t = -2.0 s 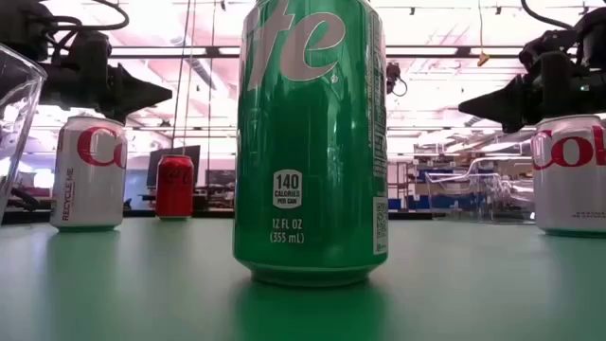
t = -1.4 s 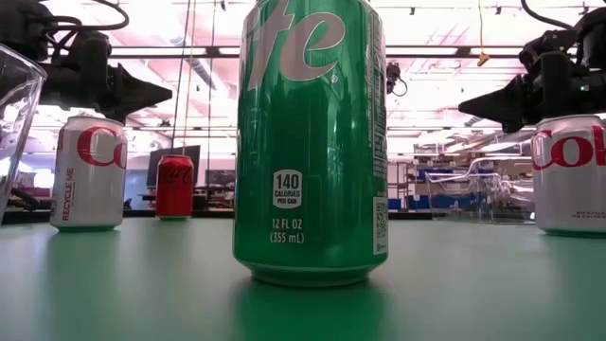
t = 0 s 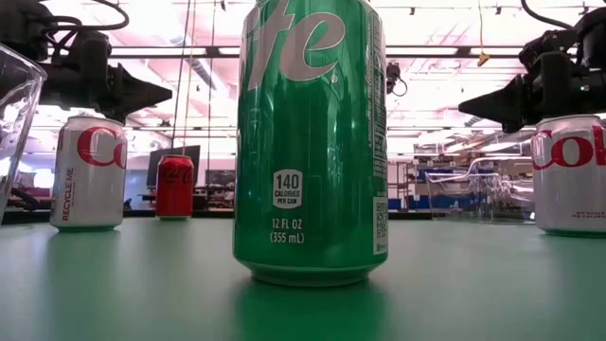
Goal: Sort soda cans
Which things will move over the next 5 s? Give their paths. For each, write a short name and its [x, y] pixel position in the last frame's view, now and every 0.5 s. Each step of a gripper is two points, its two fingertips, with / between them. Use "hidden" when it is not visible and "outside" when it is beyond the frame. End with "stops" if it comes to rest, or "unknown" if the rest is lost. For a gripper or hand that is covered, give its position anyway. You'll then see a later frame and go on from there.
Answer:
robot's left gripper: [172, 95]/[172, 95] [172, 95]/[172, 95] [170, 72]/[170, 71] [168, 61]/[168, 60] [174, 100]/[173, 99] [174, 2]/outside [162, 26]/[154, 13] [136, 64]/[124, 45] [113, 112]/[89, 91] [107, 132]/[80, 112] [109, 159]/[79, 152]

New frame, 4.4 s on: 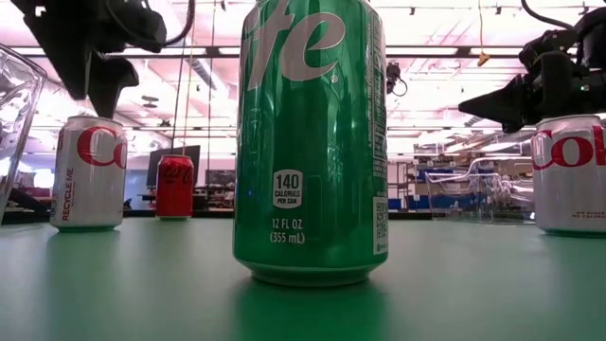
silver Diet Coke can: [89, 174] [86, 174] [83, 174] [88, 123] hidden hidden hidden hidden hidden hidden hidden
robot's left gripper: [107, 125]/[80, 103] [108, 155]/[78, 146] [113, 161]/[89, 154] [104, 116]/[76, 104] outside outside outside outside outside outside outside

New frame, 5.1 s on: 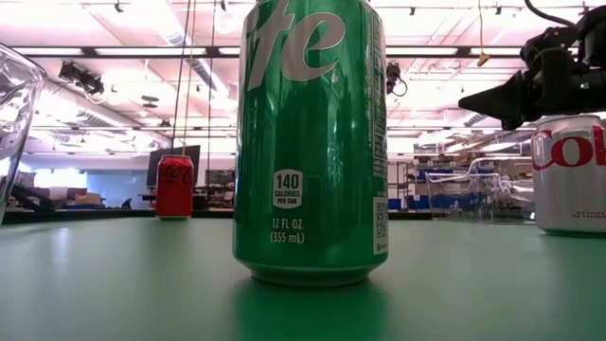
robot's left gripper: outside outside [121, 78]/[103, 78] [247, 65]/[247, 64] [303, 80]/[303, 80] [283, 75]/[283, 75] [278, 65]/[278, 65] [286, 69]/[286, 69] [283, 82]/[283, 82] [282, 85]/[282, 85] [280, 91]/[280, 91]
robot's right gripper: [460, 104]/[460, 105] [460, 104]/[460, 105] [460, 104]/[460, 105] [460, 104]/[460, 105] [461, 79]/[461, 79] [478, 24]/[478, 25] [448, 19]/[448, 20] [364, 63]/[367, 70] [323, 115]/[338, 125] [310, 152]/[327, 159] [310, 171]/[325, 176]

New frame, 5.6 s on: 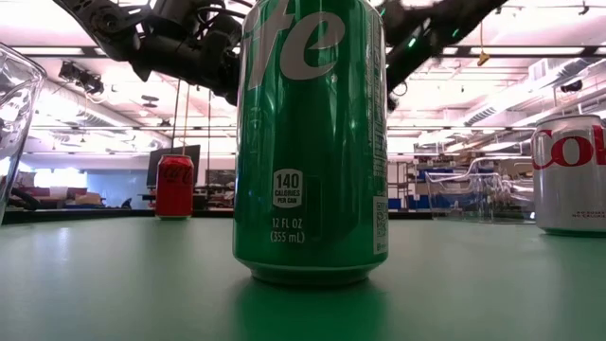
green Sprite can: hidden [437, 131] [469, 166] [476, 179] [474, 188] [466, 190] [459, 192] [455, 192] stops
robot's left gripper: [280, 91]/[280, 91] [280, 91]/[280, 91] [280, 90]/[280, 90] [280, 92]/[280, 92] [279, 94]/[279, 94] [279, 96]/[279, 96] [278, 97]/[278, 97] [278, 97]/[278, 97] [277, 100]/[277, 100] [277, 100]/[277, 100] [274, 107]/[274, 107]
robot's right gripper: [333, 115]/[348, 118] [426, 121]/[449, 120] [453, 149]/[481, 151] [456, 159]/[484, 160] [455, 169]/[487, 170] [456, 170]/[487, 171] [450, 181]/[473, 176] [447, 183]/[465, 179] [419, 157]/[438, 158] [411, 141]/[412, 141] [416, 156]/[416, 156]

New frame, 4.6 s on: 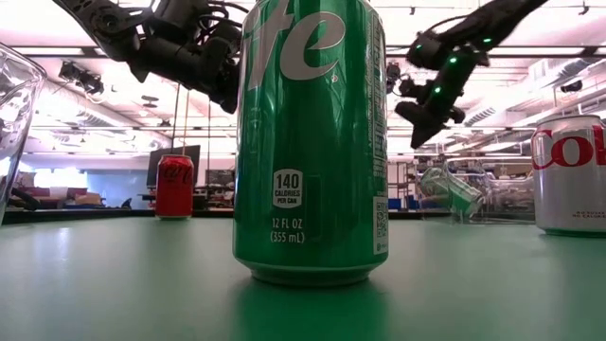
green Sprite can: [452, 192] [452, 192] [454, 193] [465, 198] [475, 203] [469, 203] [463, 203] [462, 202] [464, 200] [474, 196] [474, 203]
robot's left gripper: [276, 102]/[276, 102] [274, 107]/[274, 107] [273, 108]/[273, 108] [273, 108]/[273, 108] [272, 112]/[272, 112] [270, 115]/[270, 115] stops
robot's right gripper: [412, 148]/[413, 148] [417, 159]/[417, 159] [429, 167]/[429, 167] [443, 162]/[443, 162] [453, 161]/[455, 161] [459, 190]/[462, 185] [449, 184]/[454, 177] [441, 193]/[449, 187] [449, 187]/[455, 177] [467, 160]/[475, 149] [481, 158]/[489, 148]

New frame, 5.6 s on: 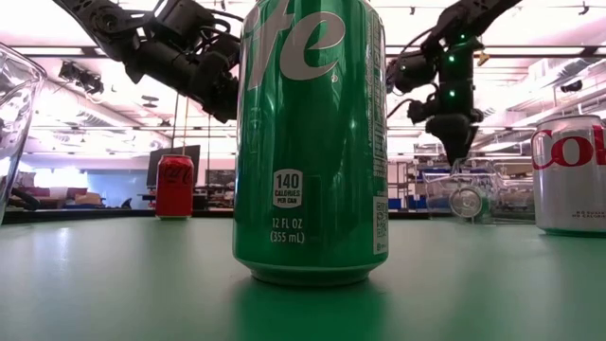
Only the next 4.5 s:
green Sprite can: [470, 202] [470, 202] [470, 202] [470, 202] [470, 202] [470, 201] [476, 196] [482, 191] [474, 200] [472, 203]
robot's right gripper: [456, 169]/[462, 164] [469, 184]/[474, 173] [462, 186]/[468, 177] [463, 181]/[469, 170] [461, 184]/[468, 178] [470, 192]/[476, 184] [471, 173]/[477, 161] [477, 163]/[484, 149] [473, 148]/[481, 136] [462, 168]/[470, 165]

